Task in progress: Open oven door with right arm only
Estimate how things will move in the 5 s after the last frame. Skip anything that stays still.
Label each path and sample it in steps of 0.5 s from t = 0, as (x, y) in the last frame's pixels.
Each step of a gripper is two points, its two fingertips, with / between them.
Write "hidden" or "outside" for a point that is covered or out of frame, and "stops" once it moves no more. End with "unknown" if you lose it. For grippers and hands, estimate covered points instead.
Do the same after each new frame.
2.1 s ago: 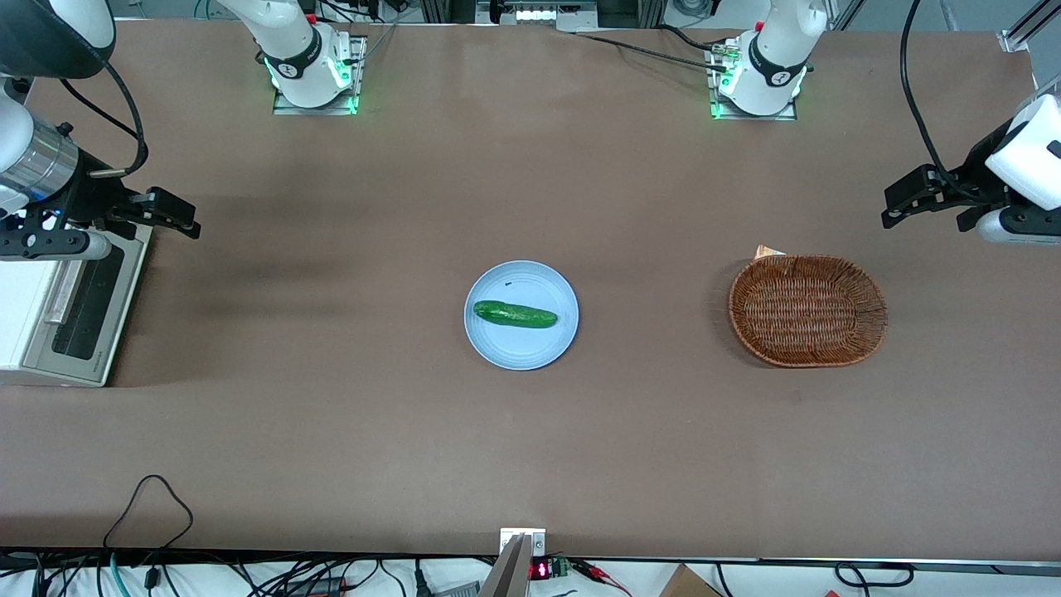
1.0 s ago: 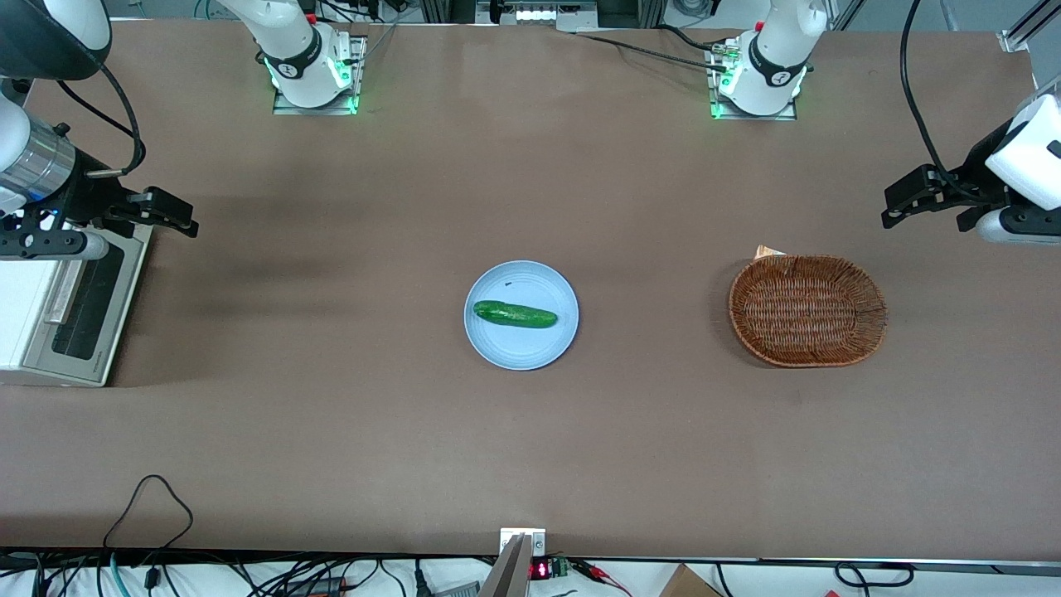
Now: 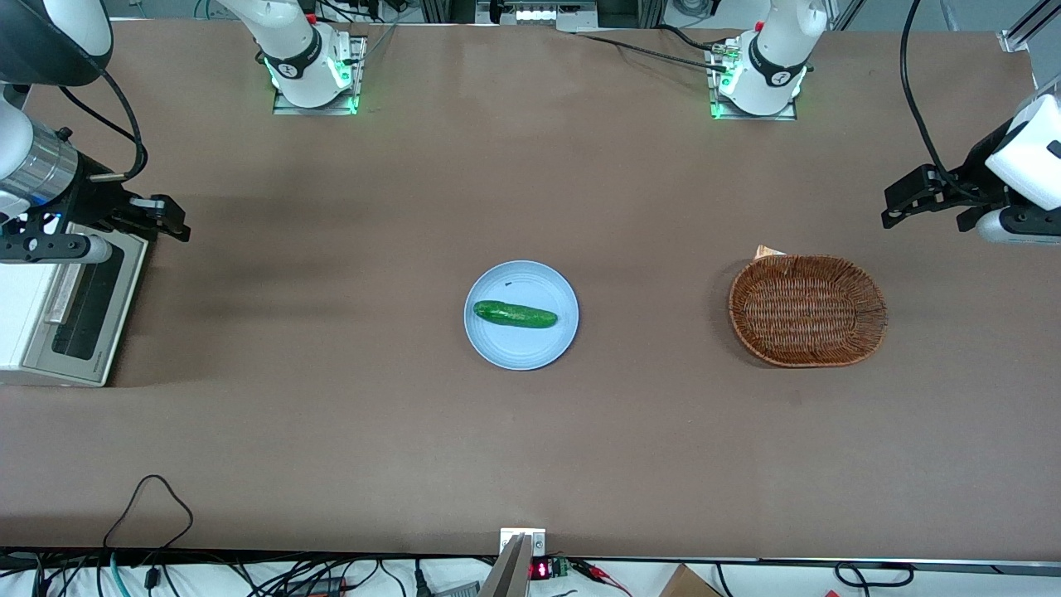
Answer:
left gripper: (187, 239)/(182, 217) (173, 237)/(170, 208) (153, 216)/(161, 198) (79, 286)/(86, 259) (66, 293)/(71, 270) (56, 298)/(60, 279) (60, 297)/(63, 284) (59, 297)/(63, 284) (57, 295)/(62, 284) (60, 295)/(65, 285) (74, 296)/(79, 286)

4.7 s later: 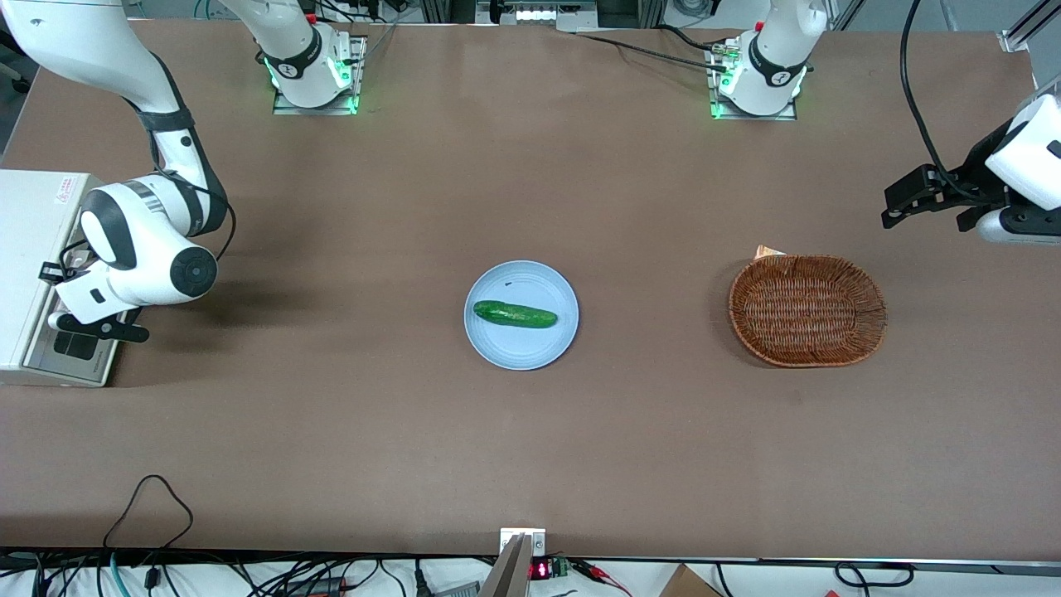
oven door with glass window: (90, 305) (99, 305) (108, 305) (119, 306) (131, 308) (140, 309) (149, 311) (155, 313) stops
left gripper: (61, 295)/(66, 285) (80, 296)/(85, 287) (98, 297)/(103, 288) (121, 299)/(126, 291) (146, 302)/(150, 294) (167, 306)/(170, 298) (182, 310)/(185, 302) (191, 314)/(195, 305) (198, 317)/(200, 308) (203, 310)/(204, 300) (208, 292)/(210, 281)

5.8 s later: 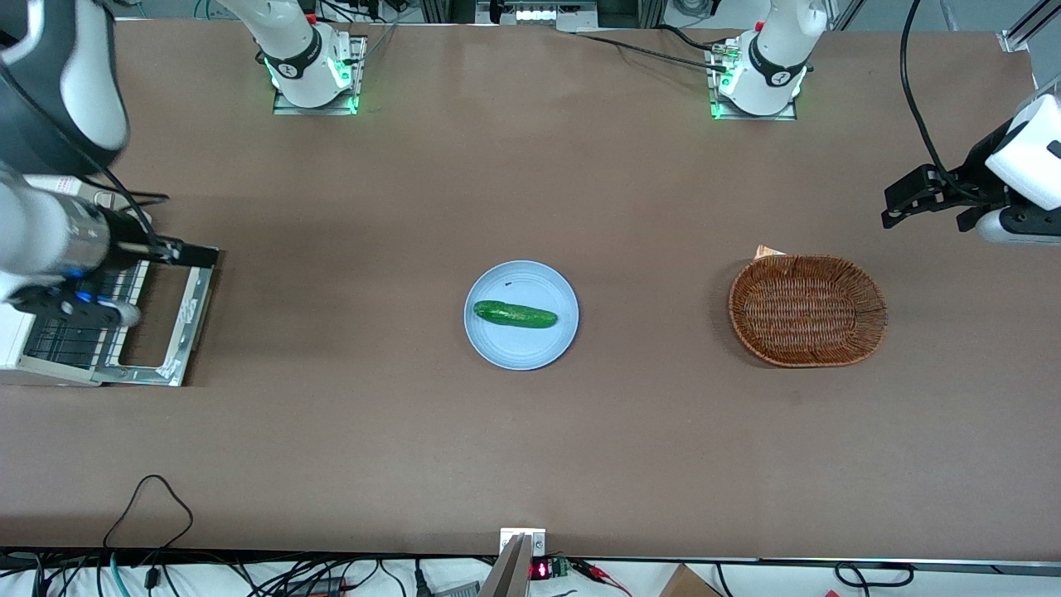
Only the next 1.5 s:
left gripper: (215, 265)/(217, 252) (215, 237)/(213, 217) (206, 231)/(203, 210) (196, 231)/(192, 211)

